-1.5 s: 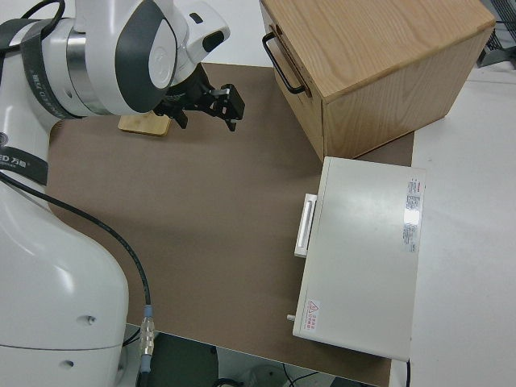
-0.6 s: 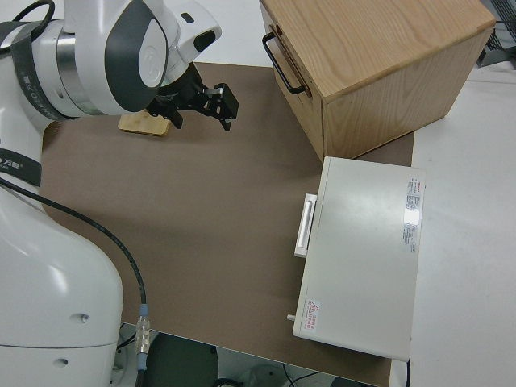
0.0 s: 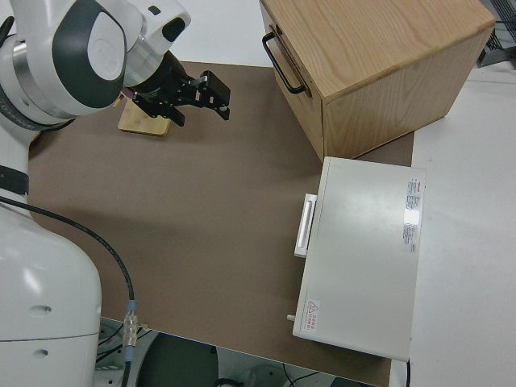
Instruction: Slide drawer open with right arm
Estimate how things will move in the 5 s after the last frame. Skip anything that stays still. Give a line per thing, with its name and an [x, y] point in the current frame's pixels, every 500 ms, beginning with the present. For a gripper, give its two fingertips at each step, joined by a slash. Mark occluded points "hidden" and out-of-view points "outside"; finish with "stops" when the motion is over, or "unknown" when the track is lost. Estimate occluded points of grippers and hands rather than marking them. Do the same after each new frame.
wooden drawer with black handle: [348, 47] [348, 47] [348, 47] [348, 47] [348, 47] [348, 47] [348, 47] [348, 47] [348, 47] [342, 50] [328, 56]
black robot gripper: [227, 119]/[182, 125] [229, 103]/[197, 119] [232, 88]/[212, 114] [236, 75]/[226, 108] [245, 69]/[239, 101] [257, 61]/[253, 91] [268, 55]/[265, 82] [273, 57]/[272, 76] [279, 58]/[279, 70] [276, 62]/[276, 70] [262, 68]/[262, 76]

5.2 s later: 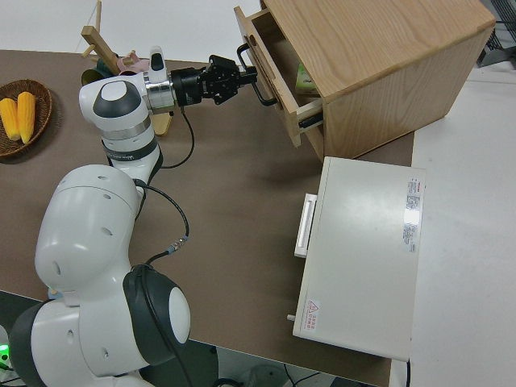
wooden drawer with black handle: [322, 58] [303, 67] [284, 76] [266, 84] [256, 89] [246, 94] [240, 97] stops
small green tissue pack: [309, 79] [289, 87] [270, 96] [252, 103] [242, 109] [231, 114] [225, 118] stops
black robot gripper: [256, 71]/[256, 78] [237, 80]/[237, 87] [217, 89]/[217, 97] [198, 98]/[198, 105] [187, 104]/[186, 111] [175, 109]/[174, 117] [166, 110]/[166, 121] [163, 102]/[164, 121] [164, 99]/[165, 121] [172, 106]/[171, 121] [180, 112]/[178, 122]

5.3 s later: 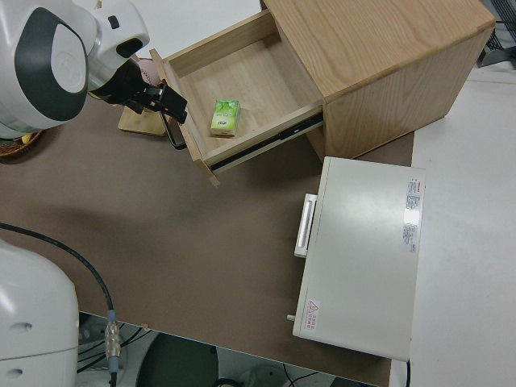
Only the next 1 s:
black robot gripper: [185, 115]/[181, 122] [203, 125]/[198, 132] [221, 135]/[215, 142]

